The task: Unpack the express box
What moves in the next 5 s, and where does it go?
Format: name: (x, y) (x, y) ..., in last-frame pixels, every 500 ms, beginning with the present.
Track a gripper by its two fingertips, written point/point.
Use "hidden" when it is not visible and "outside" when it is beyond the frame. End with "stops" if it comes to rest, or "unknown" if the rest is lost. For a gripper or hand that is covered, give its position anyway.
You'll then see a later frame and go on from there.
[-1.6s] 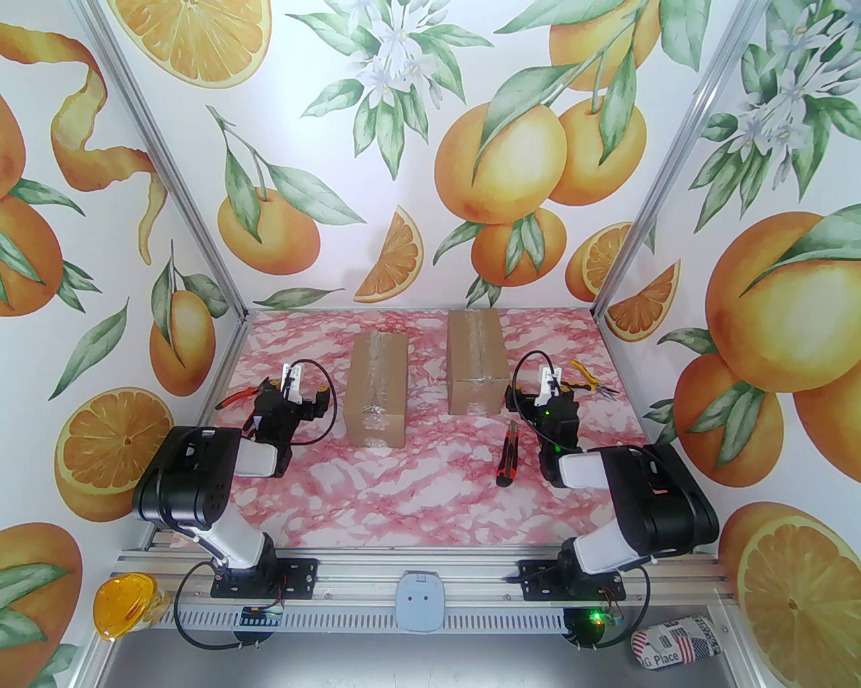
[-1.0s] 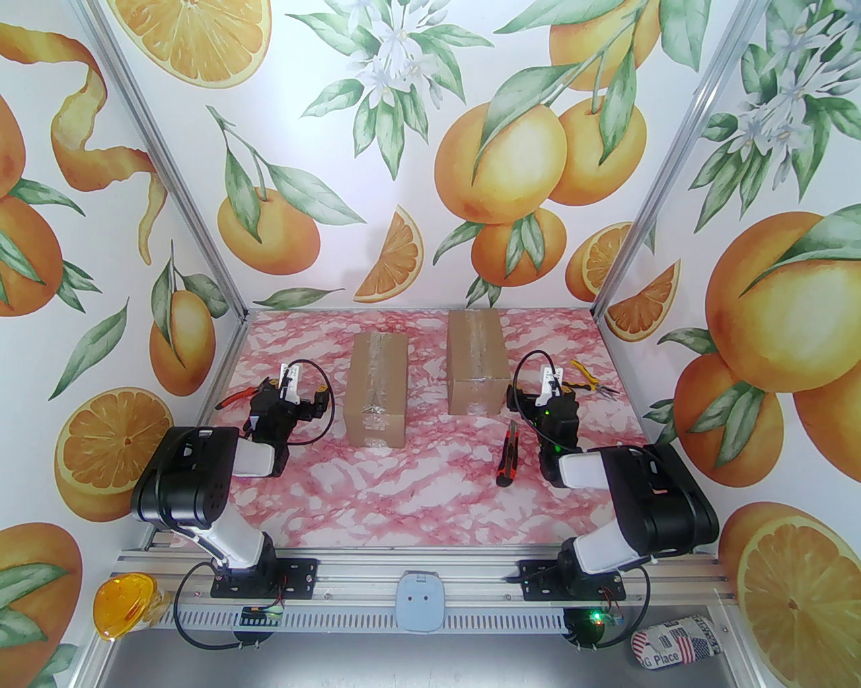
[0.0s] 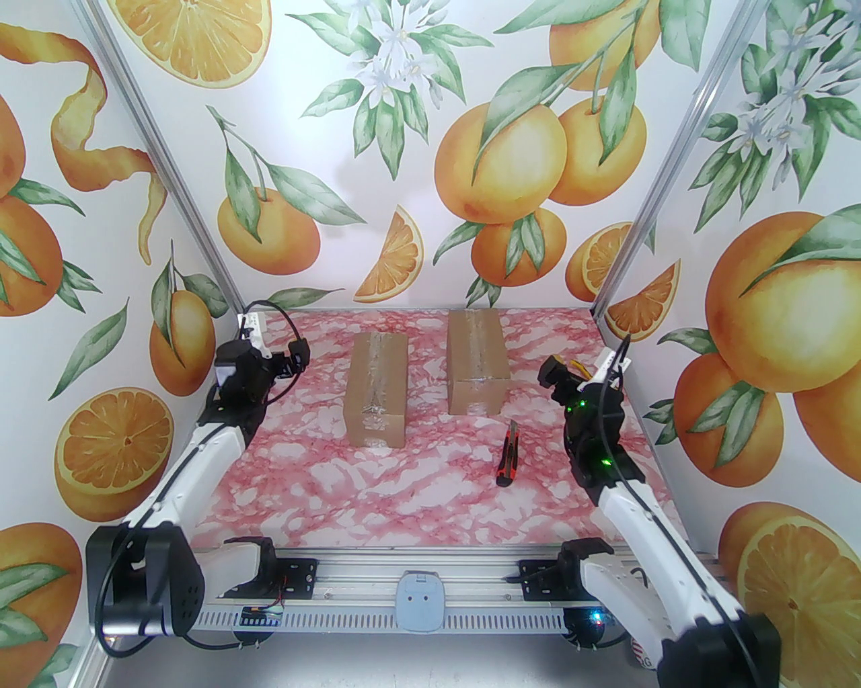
red and black utility knife: (509, 453) (509, 453) (509, 453) (509, 453) (505, 450) (499, 442) (490, 404) (474, 381) (461, 376) (457, 372) (456, 368)
left gripper: (300, 339)/(248, 335) (316, 361)/(282, 352) (329, 378)/(309, 365) (330, 382)/(310, 368) (336, 374)/(317, 362) (350, 357)/(335, 348) (416, 356)/(404, 343) (449, 375)/(429, 352) (462, 373)/(442, 352) (455, 362)/(446, 350) (456, 367)/(450, 356)
right gripper: (556, 356)/(612, 368) (525, 410)/(565, 415) (500, 452)/(528, 451) (497, 455)/(520, 456) (496, 451)/(512, 452) (493, 443)/(505, 443) (486, 410)/(497, 409) (471, 395)/(481, 389) (459, 391)/(469, 385) (455, 389)/(464, 384) (452, 385)/(461, 380)

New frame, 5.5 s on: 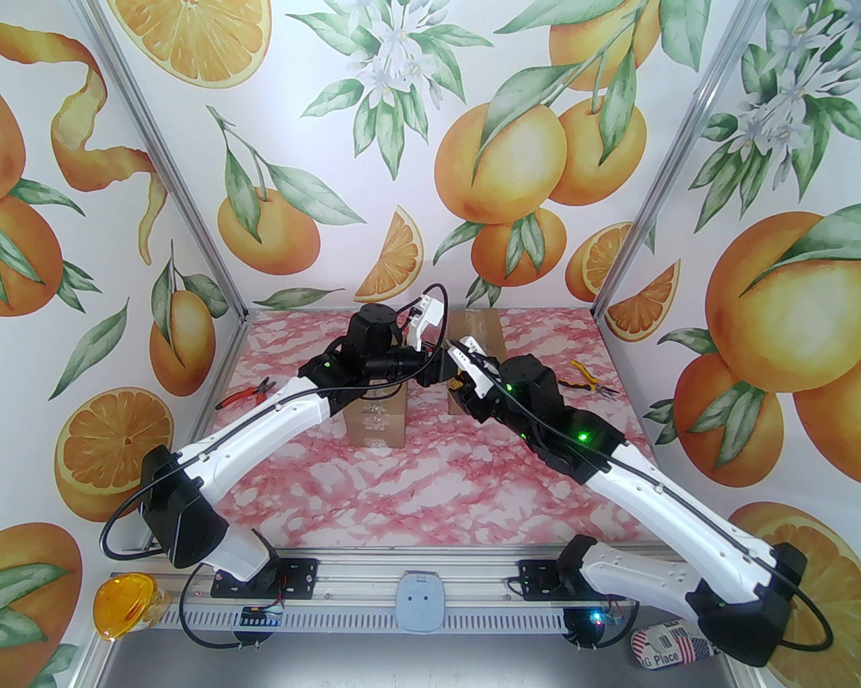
red and black utility knife: (455, 363) (465, 330) (476, 297) (495, 292) (513, 286) (531, 281) (532, 282) (533, 284) (534, 288) (535, 301) (496, 322)
left gripper: (459, 364)/(453, 355) (467, 326)/(462, 318) (476, 288)/(471, 281) (490, 281)/(485, 275) (503, 274)/(499, 268) (517, 267)/(513, 262) (515, 282)/(511, 277) (513, 297)/(509, 291) (490, 310)/(486, 305) (384, 322)/(380, 316) (376, 299)/(374, 294)
right gripper: (451, 383)/(460, 378) (472, 356)/(480, 350) (492, 329)/(500, 323) (505, 310)/(512, 303) (518, 290)/(524, 284) (531, 270)/(535, 265) (538, 269)/(542, 263) (545, 267)/(549, 262) (548, 269)/(552, 263) (537, 282)/(541, 275) (490, 309)/(497, 302)

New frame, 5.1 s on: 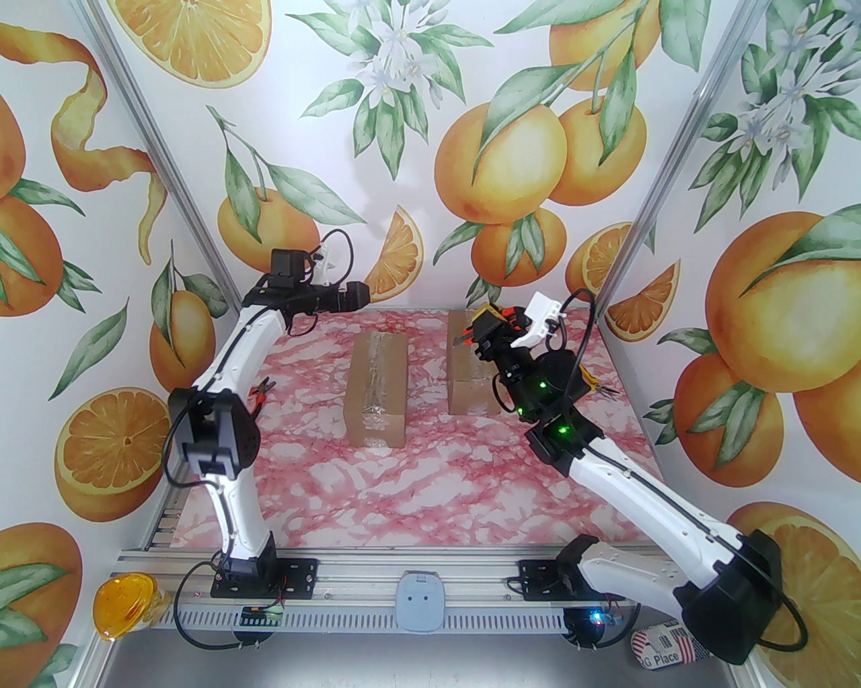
red and black utility knife: (488, 327) (469, 344) (472, 350) (476, 352) (448, 350) (391, 346) (368, 344) stops
taped cardboard box: (377, 388) (377, 388) (380, 394) (387, 408) (390, 417) stops
left gripper: (374, 294)/(373, 289) (389, 310)/(387, 305) (379, 331)/(377, 325) (363, 352)/(362, 347) (361, 369)/(360, 363) (357, 373)/(355, 368) stops
right gripper: (480, 314)/(488, 308) (461, 331)/(470, 324) (463, 337)/(473, 330) (468, 340)/(478, 333) (440, 338)/(449, 333) (381, 335)/(392, 331) (358, 332)/(369, 330) stops

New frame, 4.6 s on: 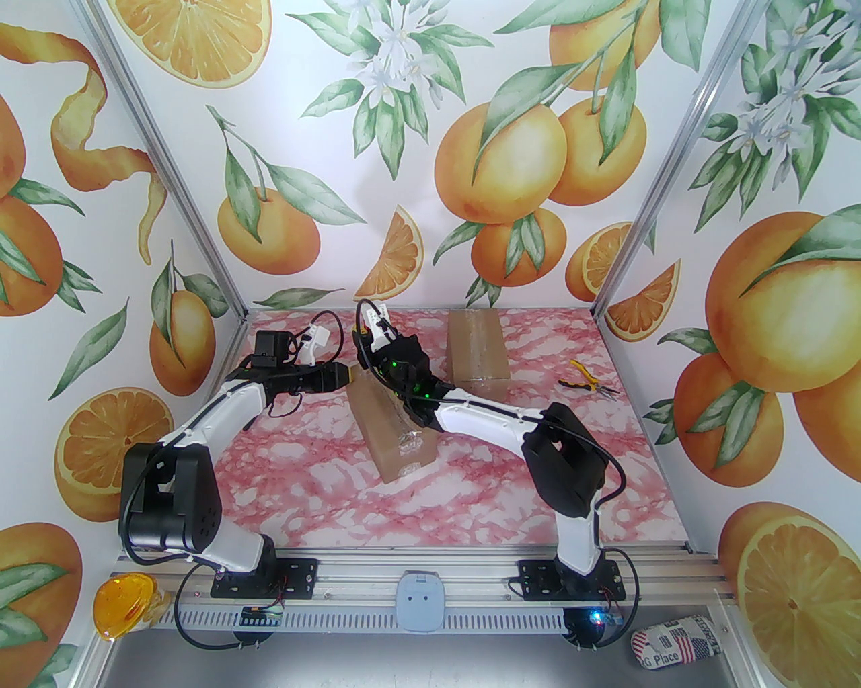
red and black utility knife: (366, 345) (367, 347) (369, 350) (371, 352) (372, 356) (375, 362) (379, 368) (382, 372) (381, 371) (378, 358) (381, 343)
taped cardboard box: (390, 417) (390, 417) (391, 417) (391, 418) (391, 419) (391, 420) (391, 421) (391, 422) (390, 421) (383, 413) (380, 402)
left gripper: (354, 376)/(352, 371) (354, 376)/(353, 371) (355, 376)/(353, 371) (356, 376)/(354, 370) (358, 375)/(356, 370) (361, 374)/(359, 369) (363, 374)/(362, 369) (366, 374)/(364, 369) (369, 373)/(368, 368) (371, 365)/(369, 360) (366, 359)/(358, 350)
right gripper: (358, 333)/(369, 331) (359, 335)/(370, 332) (361, 337)/(372, 335) (363, 341)/(373, 338) (364, 345)/(375, 342) (367, 350)/(378, 348) (371, 356)/(382, 354) (374, 360)/(385, 357) (374, 359)/(385, 356) (372, 347)/(383, 345) (375, 332)/(386, 331)

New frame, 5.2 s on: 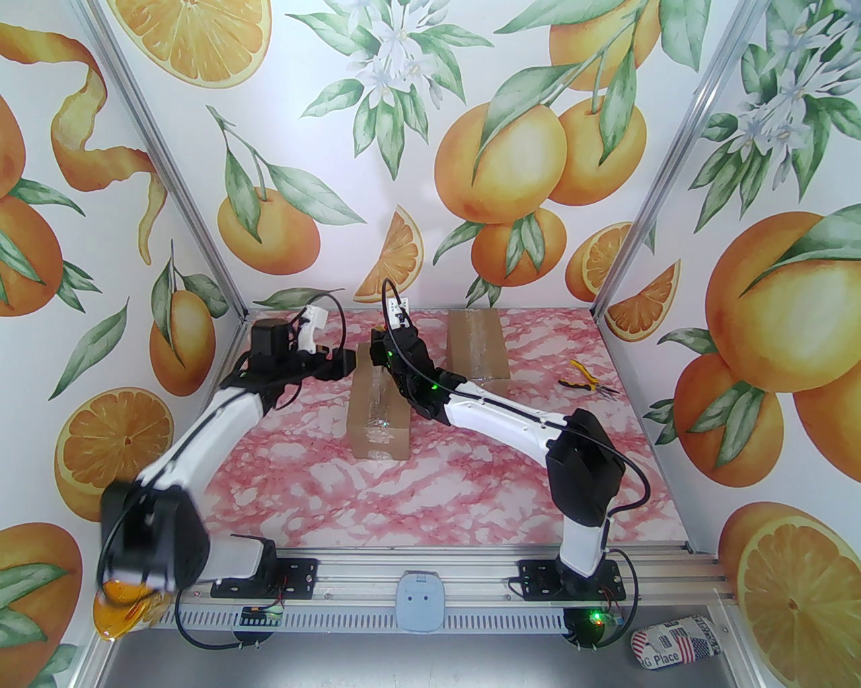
red and black utility knife: (382, 339) (384, 336) (383, 329) (380, 321) (382, 318) (379, 318) (379, 319) (379, 320) (381, 322) (385, 321) (390, 318)
taped cardboard box: (379, 399) (379, 399) (383, 400) (389, 400) (393, 399) stops
left gripper: (359, 360)/(346, 348) (353, 413)/(325, 378) (362, 437)/(335, 396) (368, 441)/(343, 400) (376, 446)/(349, 402) (379, 444)/(356, 394) (381, 451)/(367, 398) (384, 449)/(371, 398) (387, 446)/(376, 398) stops
right gripper: (377, 328)/(387, 327) (378, 326)/(389, 325) (376, 320)/(387, 319) (373, 313)/(384, 311) (376, 310)/(387, 309) (374, 310)/(385, 309) (373, 311)/(384, 310) (374, 312)/(384, 311) (375, 314)/(386, 312) (379, 313)/(390, 311) (385, 309)/(396, 308)

